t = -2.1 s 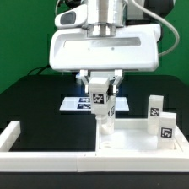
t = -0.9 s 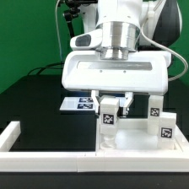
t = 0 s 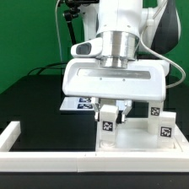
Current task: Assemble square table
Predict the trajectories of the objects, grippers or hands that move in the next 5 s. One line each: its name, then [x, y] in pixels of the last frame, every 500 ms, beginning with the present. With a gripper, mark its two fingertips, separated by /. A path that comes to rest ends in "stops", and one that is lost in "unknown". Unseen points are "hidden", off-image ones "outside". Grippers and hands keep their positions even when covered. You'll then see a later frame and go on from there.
white table leg with tags: [109, 127] [109, 127] [110, 128] [108, 128] [106, 128] [104, 127] [103, 127] [105, 128] [105, 129] stops
gripper: [102, 122]/[117, 124] [95, 122]/[124, 125] [93, 122]/[126, 125] [92, 119]/[126, 122] [89, 120]/[121, 122] [90, 119]/[115, 122] [97, 119]/[109, 123] [102, 121]/[107, 128] [105, 123]/[105, 128] [98, 120]/[117, 130] [93, 123]/[125, 129]

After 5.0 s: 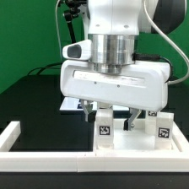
white table leg with tags: [105, 130] [107, 130] [108, 130] [107, 129] [107, 129] [107, 129] [107, 129] [110, 129] stops
white square tabletop with attached legs: [136, 136] [136, 136] [137, 136] [138, 136] [138, 136] [138, 136] [138, 136] [140, 136] stops
gripper: [93, 123]/[125, 129] [99, 123]/[119, 128] [103, 124]/[110, 128] [105, 123]/[103, 127] [108, 121]/[123, 130] [98, 122]/[126, 129] [95, 123]/[124, 127] [102, 124]/[113, 127] [102, 122]/[103, 127] [102, 121]/[107, 130] [98, 121]/[118, 130]

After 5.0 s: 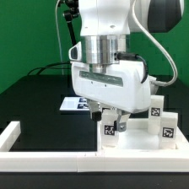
gripper: [98, 121]/[118, 130] [95, 122]/[125, 128] [104, 124]/[116, 127] [105, 123]/[109, 128] [113, 124]/[108, 128] [110, 121]/[118, 131] [100, 121]/[123, 130] [98, 122]/[118, 128] [103, 123]/[111, 127] [108, 123]/[105, 128] [111, 123]/[104, 128]

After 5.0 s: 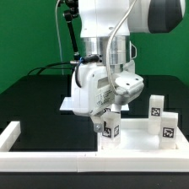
gripper: [111, 123]/[104, 128] [108, 120]/[111, 131] [103, 121]/[124, 130] [109, 123]/[119, 129] [112, 123]/[116, 128] [118, 125]/[113, 130] [122, 127]/[114, 132] [124, 125]/[112, 134] [114, 125]/[118, 135] [99, 124]/[123, 132] [103, 126]/[113, 131]

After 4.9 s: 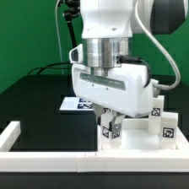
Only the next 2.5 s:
white table leg with tags: [111, 132] [110, 132] [106, 132] stops
white square tabletop with attached legs: [140, 136] [139, 136] [136, 134] [137, 135] stops
gripper: [103, 126]/[117, 131] [104, 126]/[108, 131] [105, 124]/[101, 130] [107, 123]/[100, 129] [116, 119]/[103, 131] [131, 98]/[119, 107]

